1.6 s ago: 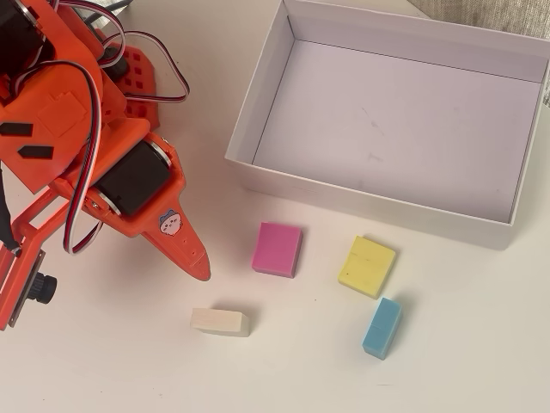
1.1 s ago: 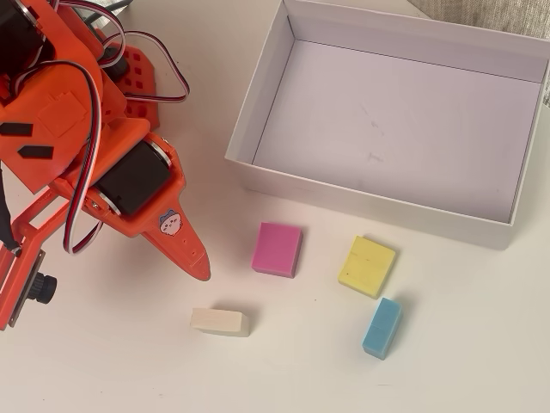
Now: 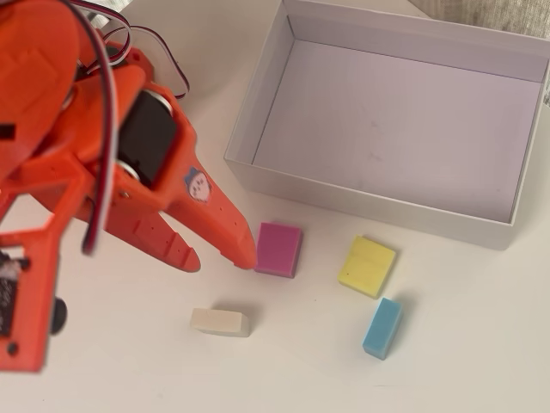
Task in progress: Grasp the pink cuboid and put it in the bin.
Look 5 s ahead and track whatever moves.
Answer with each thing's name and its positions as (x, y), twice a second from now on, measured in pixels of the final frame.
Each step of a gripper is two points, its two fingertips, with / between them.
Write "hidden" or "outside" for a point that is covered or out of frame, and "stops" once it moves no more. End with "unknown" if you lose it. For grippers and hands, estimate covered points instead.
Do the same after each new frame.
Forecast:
pink cuboid: (278, 250) (278, 250) (278, 250) (270, 247) (261, 244) (251, 242) (264, 253) (350, 129) (377, 70) (340, 118) (302, 165)
orange gripper: (253, 268)/(198, 269) (266, 266)/(205, 264) (280, 264)/(213, 259) (283, 258)/(221, 254) (284, 252)/(230, 250) (277, 249)/(230, 247) (290, 262)/(242, 261) (377, 135)/(332, 146) (398, 78)/(360, 101) (352, 134)/(318, 165) (307, 189)/(277, 230)

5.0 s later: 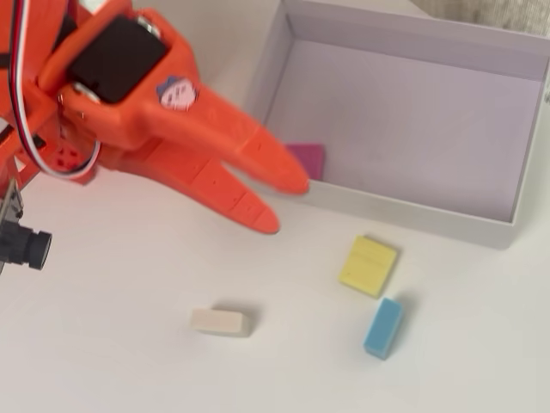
orange gripper: (307, 189)/(277, 230) (254, 234)/(241, 248) (216, 257)/(213, 255) (205, 253)/(203, 251) stops

